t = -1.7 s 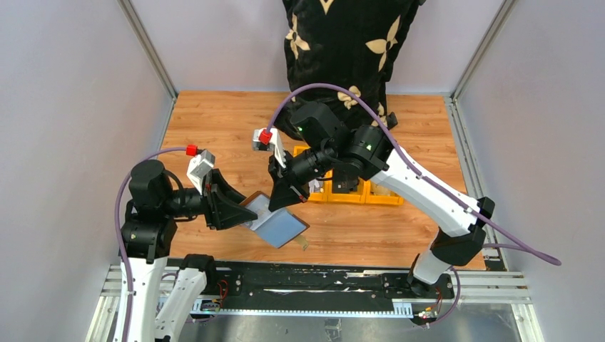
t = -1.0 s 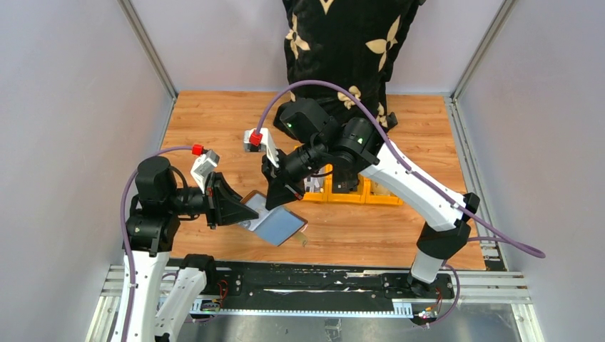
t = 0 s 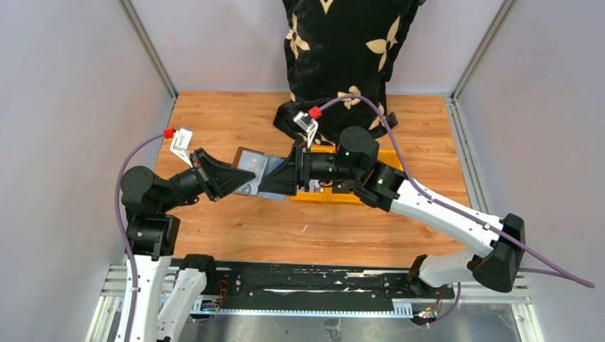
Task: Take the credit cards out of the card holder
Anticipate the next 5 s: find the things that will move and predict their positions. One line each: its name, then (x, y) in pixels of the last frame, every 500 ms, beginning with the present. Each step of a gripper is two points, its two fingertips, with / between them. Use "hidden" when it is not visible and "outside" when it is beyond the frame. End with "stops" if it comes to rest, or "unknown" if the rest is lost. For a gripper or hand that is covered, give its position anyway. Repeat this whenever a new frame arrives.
silver credit card: (250, 173) (248, 173) (247, 174) (250, 177) (251, 178) (249, 176) (250, 174) (252, 173) (250, 171) (250, 172) (264, 178)

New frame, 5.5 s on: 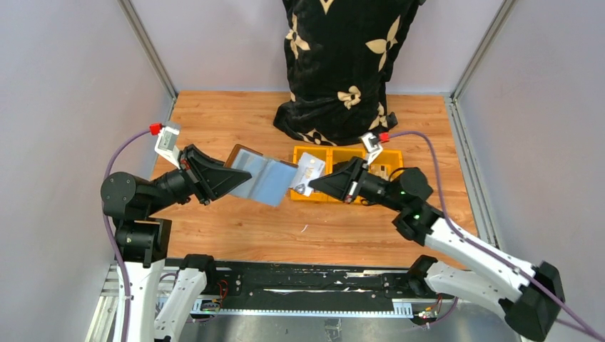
brown card holder with blue sleeves: (262, 176) (262, 185) (262, 190) (262, 192) (262, 192) (262, 192) (261, 195) (258, 195) (259, 195) (264, 199) (267, 200)
robot's left gripper: (250, 171)/(250, 172) (248, 183)/(248, 185) (248, 187)/(249, 189) (248, 187)/(248, 189) (247, 187)/(248, 189) (249, 187)/(249, 188) (248, 187)/(248, 189) (248, 183)/(250, 193) (249, 186)/(250, 197) (248, 188)/(250, 201) (248, 192)/(250, 205)
robot's right gripper: (309, 182)/(309, 182) (323, 178)/(323, 178) (309, 175)/(309, 175) (305, 174)/(312, 174) (301, 156)/(308, 148) (284, 201)/(277, 187) (263, 195)/(263, 194) (263, 190)/(263, 190) (269, 190)/(269, 190) stops

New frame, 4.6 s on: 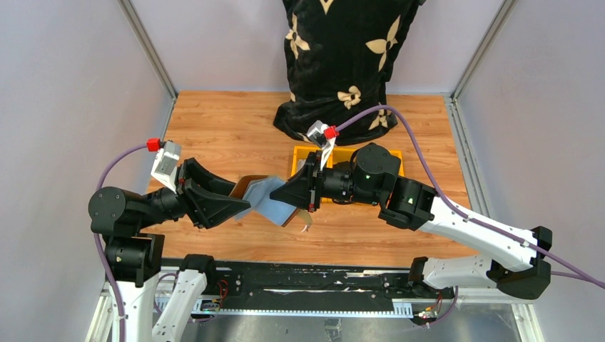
brown card holder with blue sleeves: (265, 199) (267, 200) (262, 200) (261, 199) (264, 205) (271, 217) (269, 217) (262, 210) (261, 227) (262, 224) (264, 205)
gold credit card: hidden (262, 203) (269, 207) (268, 208) (270, 215) (275, 229) (278, 230) (269, 226) (265, 237) (265, 235) (262, 215)
robot's left gripper: (248, 188)/(250, 201) (248, 192)/(250, 205) (241, 182)/(250, 205) (241, 189)/(242, 191) (245, 200)/(245, 200) (250, 212)/(250, 212) (248, 197)/(254, 230) (251, 197)/(253, 204) (251, 215)/(252, 215) (253, 214)/(254, 224) (252, 195)/(259, 219)
robot's right gripper: (271, 193)/(271, 193) (271, 194)/(271, 193) (270, 195)/(270, 195) (268, 197)/(268, 196) (296, 200)/(304, 176) (263, 218)/(262, 189) (257, 209)/(257, 209) (263, 204)/(263, 204) (253, 211)/(253, 195) (259, 215)/(259, 215) (274, 202)/(274, 202)

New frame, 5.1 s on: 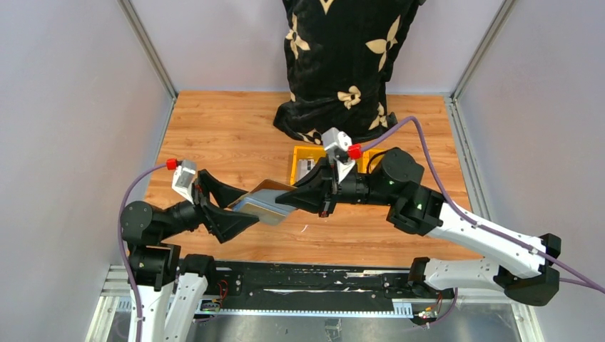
brown card holder with blue sleeves: (264, 202) (259, 197) (260, 198) (266, 204) (267, 203) (263, 205) (263, 200) (263, 195) (257, 186) (259, 190) (259, 193)
gold credit card: (262, 213) (254, 208) (254, 207) (259, 212) (259, 212) (255, 214) (253, 207) (251, 199) (251, 192) (251, 197) (252, 200)
robot's left gripper: (252, 193)/(258, 215) (253, 201)/(253, 204) (253, 207)/(253, 207) (251, 204)/(255, 228) (253, 212)/(254, 235) (252, 214)/(251, 240) (253, 218)/(253, 220) (252, 206)/(253, 208) (252, 199)/(252, 200) (253, 205)/(253, 206) (253, 208)/(254, 209)
robot's right gripper: (275, 196)/(275, 196) (270, 186)/(270, 186) (264, 193)/(267, 182) (278, 202)/(278, 202) (277, 196)/(277, 196) (272, 200)/(272, 200) (271, 204)/(271, 203) (298, 182)/(302, 170) (268, 204)/(268, 190) (265, 205)/(265, 196) (266, 201)/(267, 191)

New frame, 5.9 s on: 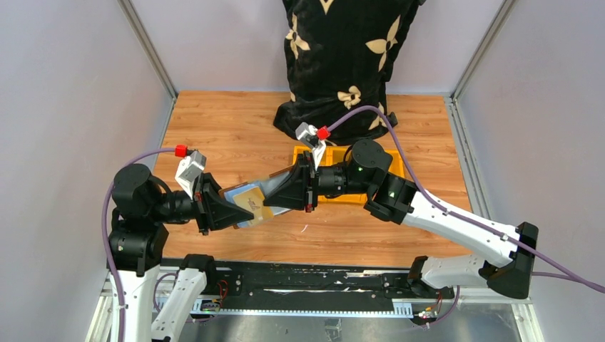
gold credit card: (252, 206) (252, 204) (251, 205) (255, 208) (261, 210) (261, 210) (264, 210) (267, 210) (268, 205) (281, 203) (301, 189)
robot's right gripper: (264, 200)/(264, 200) (269, 206)/(269, 202) (263, 205)/(263, 205) (267, 208)/(267, 208) (273, 210)/(273, 210) (274, 212)/(273, 209) (275, 210)/(275, 210) (280, 211)/(280, 211) (275, 215)/(273, 208) (283, 208)/(283, 208) (312, 194)/(312, 194)

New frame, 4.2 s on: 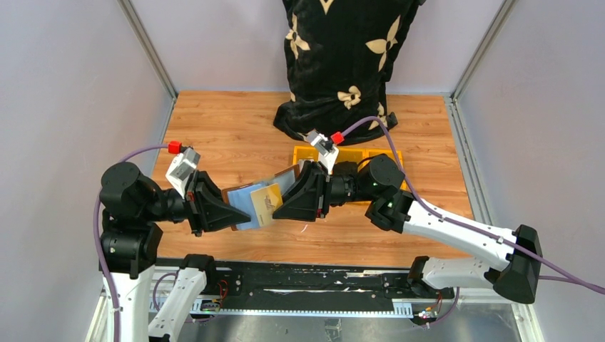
brown card holder with blue sleeves: (264, 197) (265, 202) (255, 208) (254, 217) (257, 226) (258, 232) (259, 237) (258, 237) (243, 235) (250, 218) (262, 200)
gold credit card: (268, 204) (286, 203) (307, 183) (338, 168) (363, 166) (374, 176) (382, 182) (382, 180) (382, 180) (382, 180) hidden
robot's left gripper: (251, 215)/(251, 216) (250, 214)/(250, 216) (239, 210)/(240, 212) (236, 215)/(237, 217) (240, 220)/(240, 222) (243, 227)/(243, 229) (244, 230)/(244, 232) (243, 229)/(244, 231) (244, 222)/(245, 224) (248, 208)/(249, 210) (249, 192)/(249, 194)
robot's right gripper: (272, 213)/(271, 208) (291, 206)/(291, 206) (316, 188)/(316, 188) (342, 163)/(342, 163) (373, 169)/(373, 169) (382, 173)/(382, 173) (365, 168)/(379, 170) (275, 222)/(279, 204) (252, 239)/(256, 223) (253, 223)/(259, 209) (274, 200)/(288, 183)

